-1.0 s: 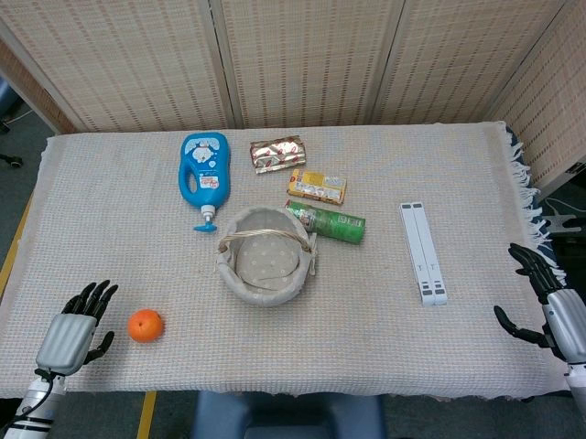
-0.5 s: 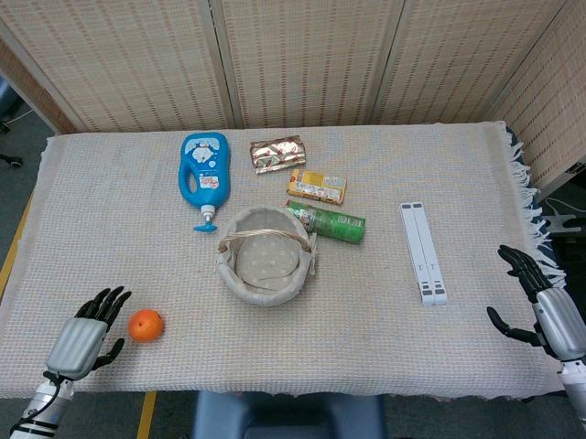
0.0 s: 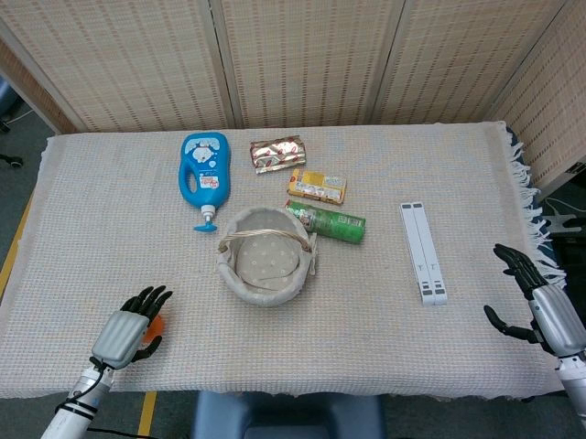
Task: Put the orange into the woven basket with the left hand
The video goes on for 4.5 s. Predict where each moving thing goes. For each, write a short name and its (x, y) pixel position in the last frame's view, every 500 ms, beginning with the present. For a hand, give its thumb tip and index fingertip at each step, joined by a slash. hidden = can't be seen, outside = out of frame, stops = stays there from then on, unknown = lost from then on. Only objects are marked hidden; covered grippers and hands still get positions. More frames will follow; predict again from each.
orange: (146, 326) (146, 326) (146, 326) (153, 309) (169, 273) (207, 270) (234, 268) (238, 264) (243, 263) (260, 246)
left robot hand: (160, 337)/(172, 292) (162, 335)/(171, 291) (162, 334)/(167, 294) (169, 316)/(170, 287) (185, 280)/(187, 262) (222, 278)/(225, 263) (248, 276)/(252, 259) (252, 273)/(259, 239) (236, 282)/(244, 238) (177, 294)/(187, 247)
right robot hand: (485, 305)/(494, 250) (484, 308)/(491, 251) (483, 308)/(490, 252) (483, 308)/(490, 252) (483, 308)/(490, 252) (482, 309)/(489, 253) (480, 310)/(485, 254) (480, 309)/(486, 253) (478, 309)/(482, 253) (475, 311)/(477, 255)

